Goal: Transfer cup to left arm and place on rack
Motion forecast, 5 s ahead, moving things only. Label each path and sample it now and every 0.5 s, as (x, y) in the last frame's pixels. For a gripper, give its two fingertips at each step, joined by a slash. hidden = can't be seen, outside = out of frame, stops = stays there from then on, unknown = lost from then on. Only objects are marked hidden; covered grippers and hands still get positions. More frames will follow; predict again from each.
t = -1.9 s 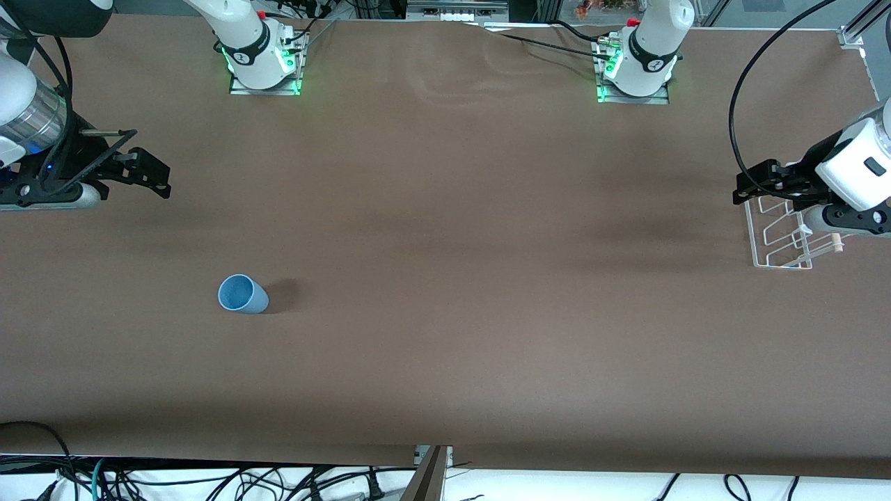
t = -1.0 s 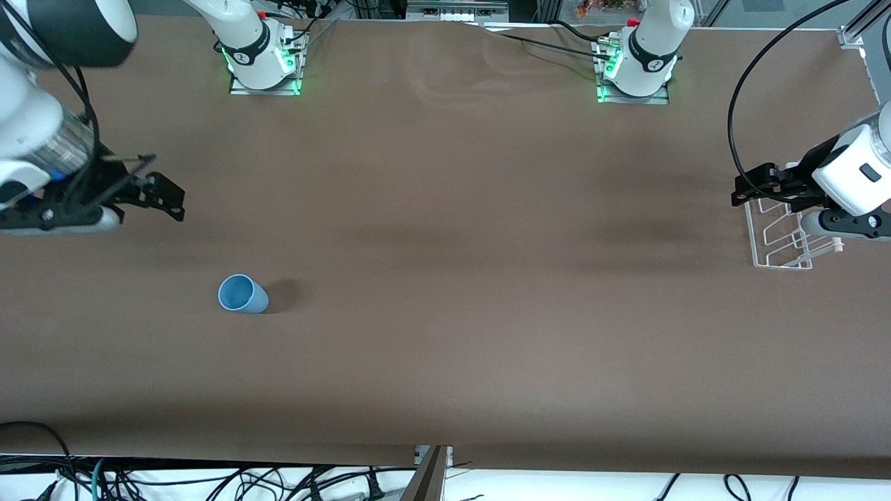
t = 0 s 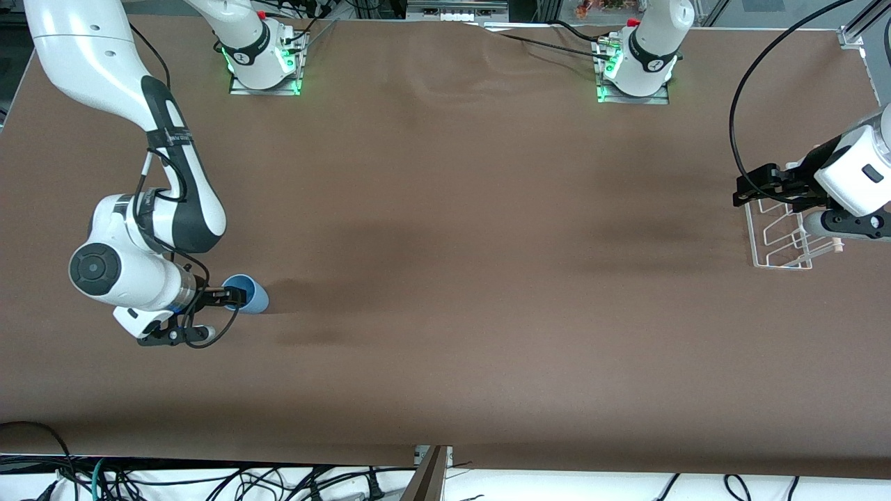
blue plastic cup: (244, 294) (250, 293) (256, 293) (281, 281) (370, 241) (491, 206) (539, 196) (536, 200) (533, 203) stops
robot's left gripper: (736, 200)/(791, 206) (735, 200)/(789, 206) (734, 200)/(789, 206) (734, 201)/(789, 207) (696, 204)/(743, 221) (621, 170)/(646, 218) (579, 148)/(596, 202) (560, 160)/(574, 215) (532, 173)/(545, 225) (528, 182)/(541, 233) (527, 195)/(537, 234)
robot's right gripper: (199, 305)/(239, 302) (209, 302)/(244, 300) (230, 300)/(235, 299) (257, 281)/(258, 281) (357, 232)/(358, 232) (483, 189)/(484, 191) (529, 180)/(530, 181) (526, 184)/(527, 186) (524, 187)/(525, 188) (523, 189)/(524, 190) (512, 187)/(522, 206)

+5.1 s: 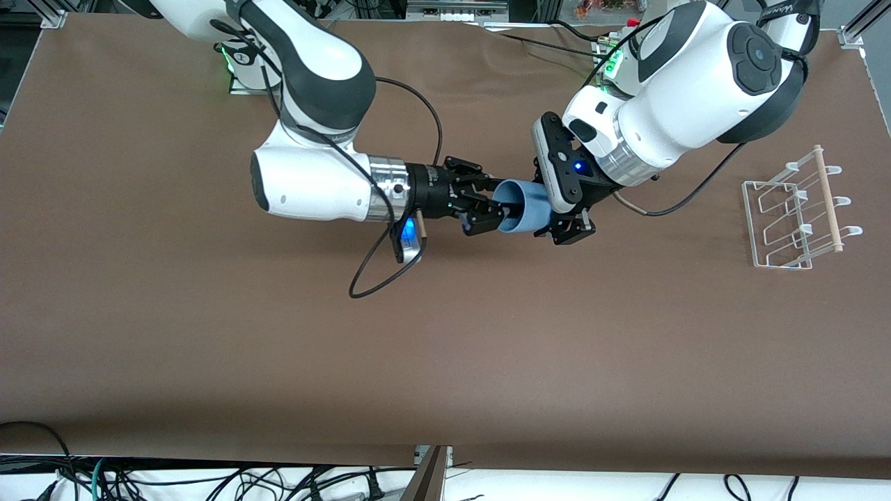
blue plastic cup: (529, 206) (604, 220) (721, 231) hidden (852, 174) (835, 160) (827, 150) (828, 153) (811, 159) (767, 185) (768, 181)
robot's left gripper: (527, 195)/(537, 234) (601, 206)/(615, 245) (756, 202)/(776, 236) (822, 170)/(842, 201) (854, 160)/(861, 194) (837, 148)/(837, 180) (836, 136)/(835, 169) (836, 140)/(834, 171) (823, 145)/(821, 175) (823, 149)/(827, 188) (805, 170)/(836, 204)
robot's right gripper: (509, 188)/(520, 210) (455, 194)/(472, 237) (344, 177)/(361, 219) (211, 170)/(238, 185) (141, 194)/(181, 203) (135, 202)/(182, 206) (125, 209)/(176, 212) (141, 198)/(191, 202) (160, 185)/(213, 186) (153, 194)/(206, 195) (151, 195)/(204, 197)

